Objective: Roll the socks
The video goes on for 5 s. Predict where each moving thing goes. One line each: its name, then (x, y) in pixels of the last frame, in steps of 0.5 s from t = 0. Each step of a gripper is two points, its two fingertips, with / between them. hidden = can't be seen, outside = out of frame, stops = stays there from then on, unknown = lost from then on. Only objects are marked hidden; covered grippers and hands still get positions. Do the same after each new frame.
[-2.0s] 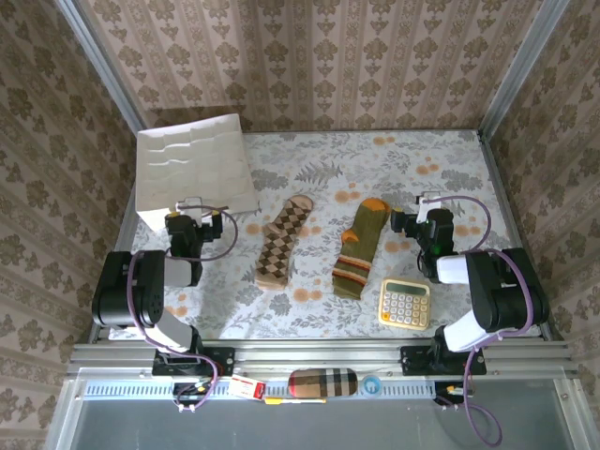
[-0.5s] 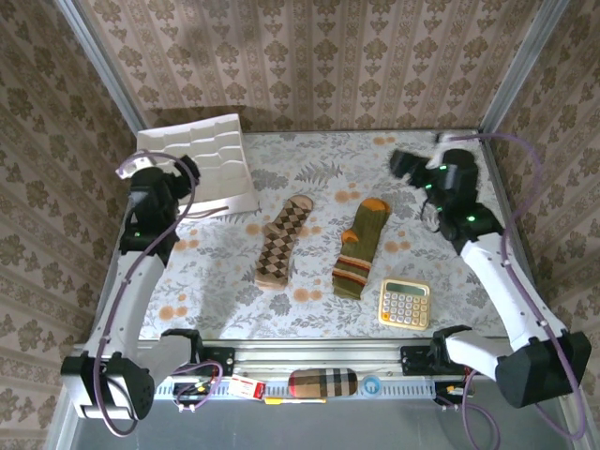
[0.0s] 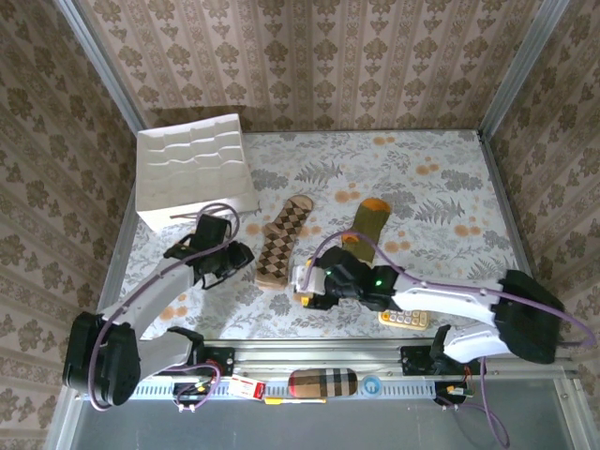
robot's left gripper: (243, 263)/(249, 258) (257, 275)/(259, 272) (253, 274)/(257, 270) (237, 273)/(241, 267) (246, 282)/(251, 276) (249, 283)/(255, 273) (254, 275)/(260, 264) (258, 275)/(261, 269) (256, 266)/(256, 265) (253, 266)/(253, 266) (251, 267)/(252, 264)
robot's right gripper: (304, 296)/(307, 269) (280, 294)/(279, 276) (280, 287)/(280, 284) (279, 290)/(279, 289) (279, 278)/(279, 278) (280, 271)/(280, 270) (281, 270)/(281, 270) (280, 269)/(281, 269) (287, 293)/(291, 275) (271, 278)/(270, 262) (267, 267)/(267, 266)

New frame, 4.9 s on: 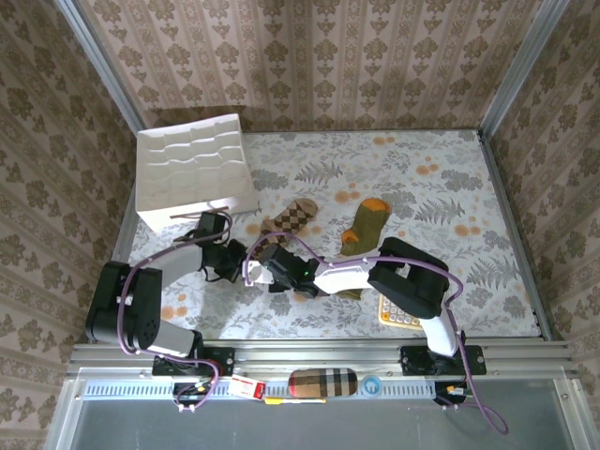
brown argyle sock: (279, 233) (282, 233) (287, 241) (291, 247) (294, 248) (297, 249) (297, 249) (298, 247) (305, 243) (313, 237) (307, 251)
robot's left gripper: (252, 266)/(252, 266) (239, 267)/(245, 251) (258, 277)/(264, 260) (261, 280)/(268, 264) (267, 277)/(268, 272) (268, 278)/(269, 277) (268, 279)/(268, 278) (258, 278)/(263, 265) (263, 273)/(269, 257) (277, 271)/(284, 258) (281, 276)/(281, 275)
robot's right gripper: (267, 268)/(267, 266) (272, 269)/(272, 268) (276, 278)/(277, 277) (279, 278)/(279, 277) (279, 279)/(280, 279) (282, 303)/(285, 285) (277, 285)/(278, 275) (281, 276)/(281, 276) (288, 270)/(288, 269) (292, 269)/(292, 269) (294, 276)/(296, 273)

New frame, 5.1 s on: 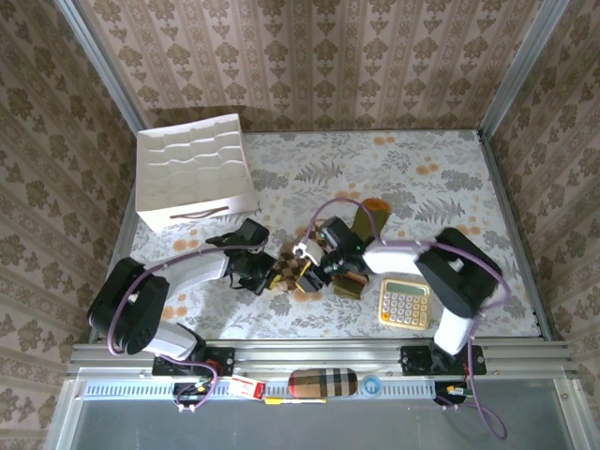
robot's left gripper: (276, 282)/(276, 282) (272, 292)/(273, 291) (271, 290)/(272, 290) (259, 282)/(268, 264) (269, 282)/(276, 269) (275, 277)/(276, 275) (274, 287)/(274, 287) (274, 288)/(274, 288) (258, 286)/(268, 266) (269, 281)/(275, 267) (275, 281)/(282, 268)
robot's right gripper: (297, 285)/(302, 276) (285, 299)/(290, 282) (284, 288)/(284, 288) (290, 280)/(290, 280) (291, 278)/(291, 278) (291, 279)/(291, 278) (295, 296)/(300, 281) (283, 295)/(286, 282) (288, 284)/(289, 283) (293, 280)/(293, 279) (294, 278)/(294, 277)

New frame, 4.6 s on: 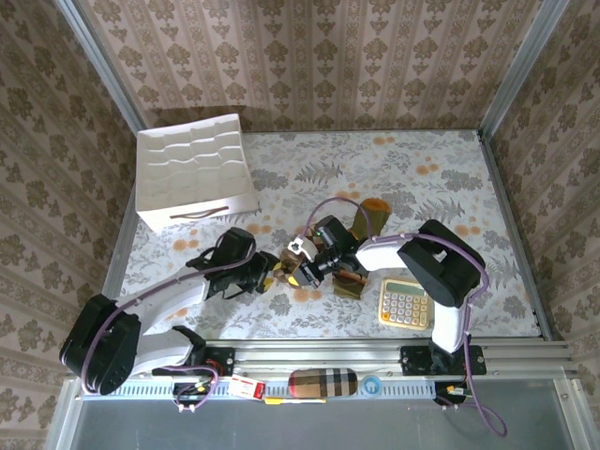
brown argyle sock: (306, 257) (307, 255) (308, 254) (303, 261) (302, 263) (308, 259) (307, 259) (308, 262) (308, 265) stops
robot's left gripper: (272, 280)/(278, 267) (277, 281)/(283, 269) (280, 284)/(280, 283) (277, 292)/(277, 291) (276, 291)/(276, 290) (254, 289)/(264, 269) (270, 280)/(279, 265) (281, 278)/(289, 265) (280, 281)/(280, 280) (276, 287)/(277, 286) (267, 289)/(276, 276)
robot's right gripper: (293, 279)/(293, 279) (294, 278)/(294, 277) (294, 284)/(297, 280) (293, 304)/(297, 287) (290, 293)/(290, 290) (297, 281)/(298, 280) (299, 277)/(299, 276) (300, 275)/(300, 275) (302, 290)/(306, 279) (290, 301)/(292, 283) (289, 288)/(289, 287)

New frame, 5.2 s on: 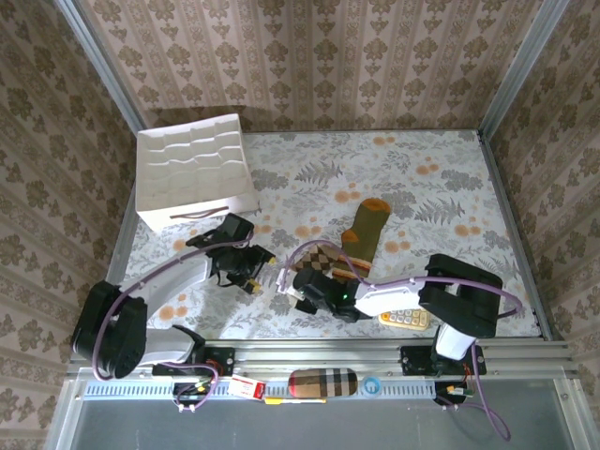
brown argyle sock: (313, 269) (315, 268) (317, 267) (302, 265) (285, 275) (281, 282) (284, 282) (289, 281) (293, 281) (299, 279) (303, 277)
robot's left gripper: (259, 284)/(271, 265) (273, 280)/(282, 265) (281, 282)/(291, 270) (277, 280)/(278, 279) (258, 300)/(259, 298) (257, 302)/(258, 300) (246, 298)/(258, 278) (250, 290)/(261, 274) (259, 290)/(271, 276) (265, 290)/(277, 276) (270, 293)/(283, 279)
robot's right gripper: (297, 288)/(297, 287) (300, 284)/(301, 284) (300, 283)/(301, 282) (292, 283)/(292, 282) (287, 308)/(288, 290) (272, 313)/(272, 297) (280, 305)/(280, 304) (285, 302)/(286, 302) (289, 296)/(289, 295) (292, 293)/(293, 292) (296, 290)/(296, 290)

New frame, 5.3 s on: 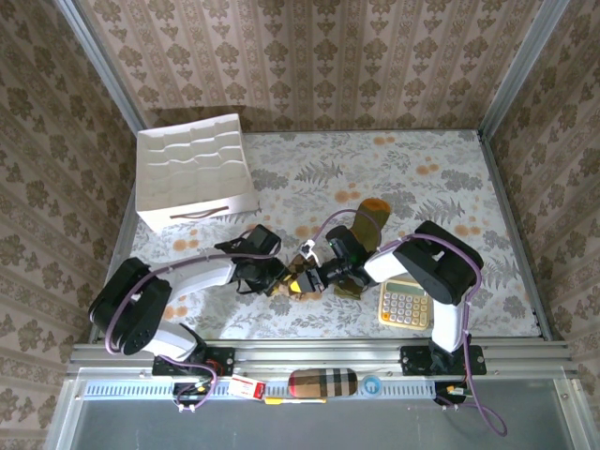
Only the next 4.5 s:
brown argyle sock: (302, 277) (293, 278) (297, 282) (302, 283) (304, 287) (305, 291) (303, 287) (283, 277) (264, 267) (252, 262)
robot's left gripper: (278, 288)/(286, 279) (271, 290)/(272, 288) (272, 295)/(274, 293) (271, 295)/(273, 292) (258, 287)/(274, 269) (271, 287)/(286, 273) (283, 292)/(297, 281) (298, 298)/(313, 289) (290, 285)/(292, 283) (246, 281)/(248, 278)
robot's right gripper: (296, 289)/(297, 289) (286, 289)/(288, 287) (291, 314)/(297, 295) (282, 300)/(284, 293) (298, 301)/(299, 299) (306, 300)/(307, 299) (313, 299)/(314, 298) (314, 299)/(314, 299) (311, 298)/(321, 289) (297, 302)/(305, 288)

